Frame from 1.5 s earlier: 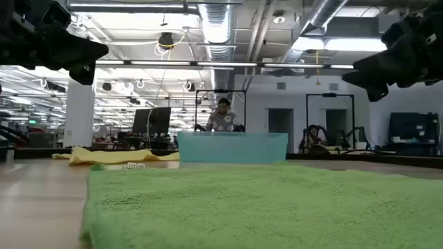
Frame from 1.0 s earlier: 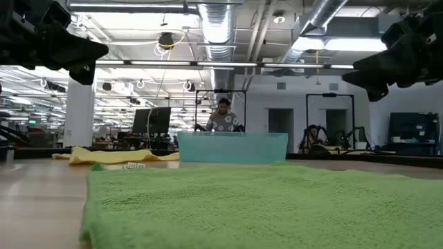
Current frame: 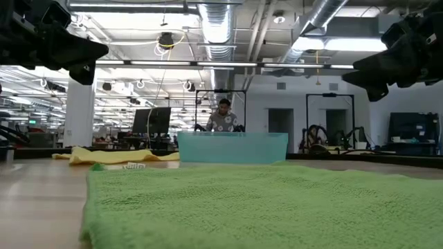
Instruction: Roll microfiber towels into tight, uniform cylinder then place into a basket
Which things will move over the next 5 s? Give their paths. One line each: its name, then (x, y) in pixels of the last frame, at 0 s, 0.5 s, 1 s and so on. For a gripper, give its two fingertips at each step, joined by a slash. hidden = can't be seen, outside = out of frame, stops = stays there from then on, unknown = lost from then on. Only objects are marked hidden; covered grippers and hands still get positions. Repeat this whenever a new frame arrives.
robot's left gripper: (106, 50)/(106, 50) (106, 50)/(106, 50) (106, 50)/(106, 50) (106, 50)/(106, 50) (106, 50)/(106, 50) (106, 50)/(106, 50) (106, 50)/(106, 50) (101, 48)/(100, 47) (110, 56)/(93, 41) (111, 16)/outside (141, 31)/(131, 13)

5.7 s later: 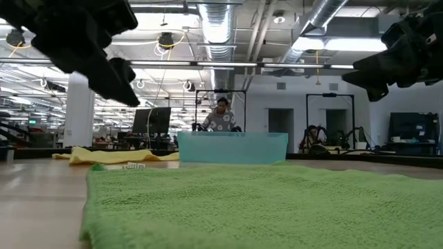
green microfiber towel: (256, 194) (256, 194) (256, 194) (256, 194) (256, 193) (251, 191) (241, 187) (238, 184) stops
robot's left gripper: (140, 104)/(123, 88) (133, 140)/(123, 134) (131, 173)/(123, 170) (134, 174)/(130, 173) (132, 172)/(131, 172) (141, 156)/(141, 156) (164, 136)/(164, 136) (166, 136)/(166, 136) (176, 133)/(176, 133) (181, 133)/(181, 133) (181, 133)/(181, 133)
robot's right gripper: (353, 66)/(342, 79) (353, 66)/(342, 79) (353, 66)/(342, 79) (353, 66)/(342, 79) (353, 66)/(342, 79) (353, 66)/(342, 79) (353, 66)/(342, 79) (353, 67)/(341, 78) (353, 9)/(346, 21) (329, 27)/(329, 35) (309, 64)/(312, 68)

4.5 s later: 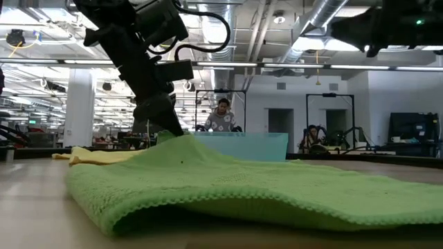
green microfiber towel: (237, 183) (238, 182) (238, 182) (238, 182) (238, 182) (238, 182) (238, 182) (239, 180) (241, 168) (244, 146) (245, 116)
robot's left gripper: (181, 133)/(181, 133) (181, 133)/(181, 133) (186, 133)/(186, 133) (184, 135)/(184, 135) (185, 134)/(185, 135) (185, 134)/(185, 134) (185, 134)/(185, 134) (182, 134)/(182, 134) (184, 108)/(184, 108) (171, 71)/(171, 71) outside
robot's right gripper: (329, 27)/(329, 35) (309, 64)/(312, 68) (306, 96)/(312, 103) (308, 122)/(314, 128) (300, 140)/(309, 146) (289, 157)/(298, 161) (292, 161)/(298, 164) (296, 156)/(297, 156) (288, 112)/(288, 112) (294, 38)/(295, 39) outside

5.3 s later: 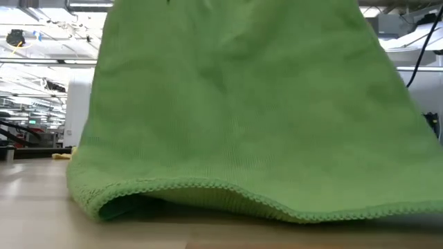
green microfiber towel: (246, 93) (263, 55) (267, 31) (242, 29) (226, 65) (226, 109) (231, 130) (231, 137) (227, 139) (222, 138) (219, 139)
robot's left gripper: outside outside outside outside outside outside (124, 20)/(124, 20) (145, 49)/(145, 49) (151, 58)/(151, 58) (147, 56)/(147, 56) (134, 67)/(134, 67)
robot's right gripper: outside outside outside outside outside outside outside (325, 39)/(325, 39) (313, 66)/(313, 66) (319, 74)/(319, 73) (329, 66)/(329, 66)

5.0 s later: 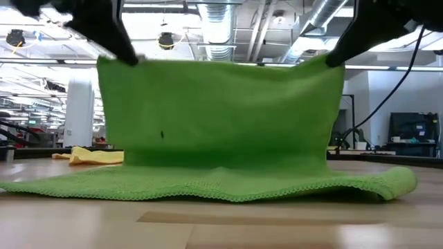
green microfiber towel: (219, 139) (215, 142) (214, 149) (214, 156) (214, 163) (214, 174) (214, 174) (214, 174) (215, 177) stops
robot's left gripper: (134, 67)/(134, 67) (120, 85)/(120, 85) (89, 93)/(89, 93) (90, 91)/(90, 91) (85, 94)/(78, 93) (88, 95)/(75, 93) (115, 88)/(107, 86) (128, 124)/(123, 124) (122, 138)/(118, 138) (123, 138)/(119, 138) (145, 141)/(143, 142)
robot's right gripper: (329, 66)/(329, 66) (334, 60)/(334, 60) (359, 138)/(359, 138) (369, 134)/(368, 133) (383, 147)/(379, 144) (393, 143)/(378, 134) (380, 91)/(358, 86) (331, 133)/(324, 126) (369, 188)/(362, 184) (375, 192)/(372, 190) (339, 127)/(338, 127)

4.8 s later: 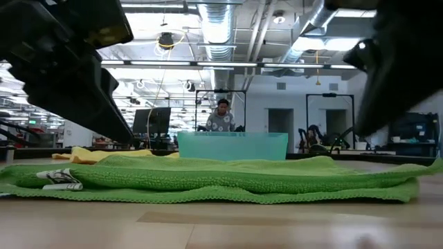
green microfiber towel: (217, 178) (217, 178) (208, 178) (187, 179) (174, 180) (173, 180) (167, 180) (146, 182) (139, 183) stops
robot's left gripper: (134, 139)/(131, 140) (151, 152)/(150, 153) (131, 165)/(129, 166) (96, 176)/(90, 174) (94, 174)/(83, 174) (106, 155)/(96, 155) (114, 164)/(109, 167) (109, 169)/(104, 167) (133, 156)/(130, 154) (144, 159)/(143, 160) (138, 163)/(136, 164)
robot's right gripper: (360, 137)/(359, 137) (347, 160)/(346, 160) (365, 184)/(364, 183) (316, 174)/(316, 173) (293, 167)/(293, 167) (316, 155)/(316, 155) (317, 175)/(318, 174) (281, 169)/(281, 169) (251, 160)/(251, 159) (213, 131)/(214, 131) (218, 153)/(219, 153)

